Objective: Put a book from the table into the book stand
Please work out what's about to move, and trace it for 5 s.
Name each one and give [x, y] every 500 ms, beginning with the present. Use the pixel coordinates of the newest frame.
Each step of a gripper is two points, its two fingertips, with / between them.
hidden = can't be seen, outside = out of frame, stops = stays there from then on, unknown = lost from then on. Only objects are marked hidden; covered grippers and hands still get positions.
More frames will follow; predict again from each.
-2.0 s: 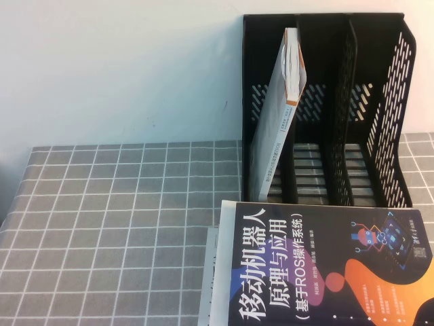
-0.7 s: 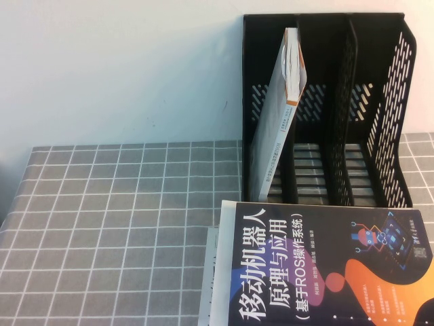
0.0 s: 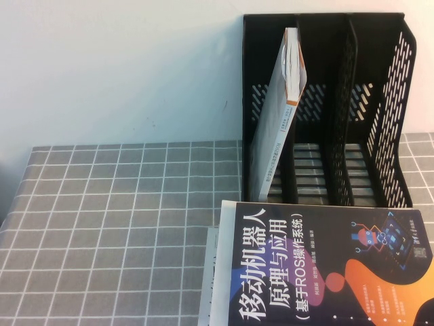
dark robotics book with orange pattern: [331, 268] [331, 268] [331, 268] [326, 268] [320, 267] [299, 268] [279, 269] [274, 270] stops
left gripper: outside outside [102, 246]/[100, 253] [129, 227]/[127, 233] [156, 209]/[155, 214] [169, 205]/[167, 210] [174, 218]/[169, 228] [183, 241]/[167, 265] [190, 254]/[173, 281] [202, 257]/[184, 284] [207, 260]/[195, 278]
right gripper: outside outside outside outside [419, 250]/[420, 257] [396, 252]/[397, 258] [370, 253]/[371, 259] [365, 253]/[366, 259] stops

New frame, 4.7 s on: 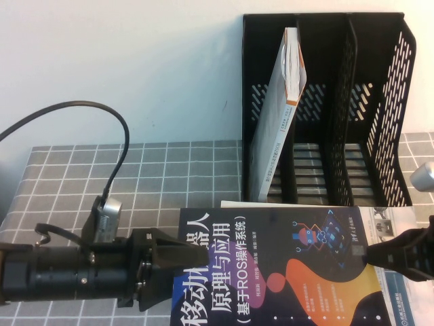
dark robotics book with orange pattern: [273, 270] [273, 268] [256, 215] [239, 141] [265, 118] [273, 84] [290, 95] [299, 108] [303, 113] [305, 116] [307, 118]
white book with orange trim: [277, 115] [277, 115] [277, 115] [275, 115] [264, 115] [254, 113] stops
left gripper: [207, 256]/[190, 283] [207, 263]/[199, 274] [195, 205]/[191, 209] [190, 116]/[186, 119] [240, 74]/[236, 73] [256, 27]/[251, 26] [285, 29]/[279, 29] [331, 33]/[282, 38] [301, 54]/[259, 49] [252, 80]/[231, 61] [212, 127]/[207, 90]

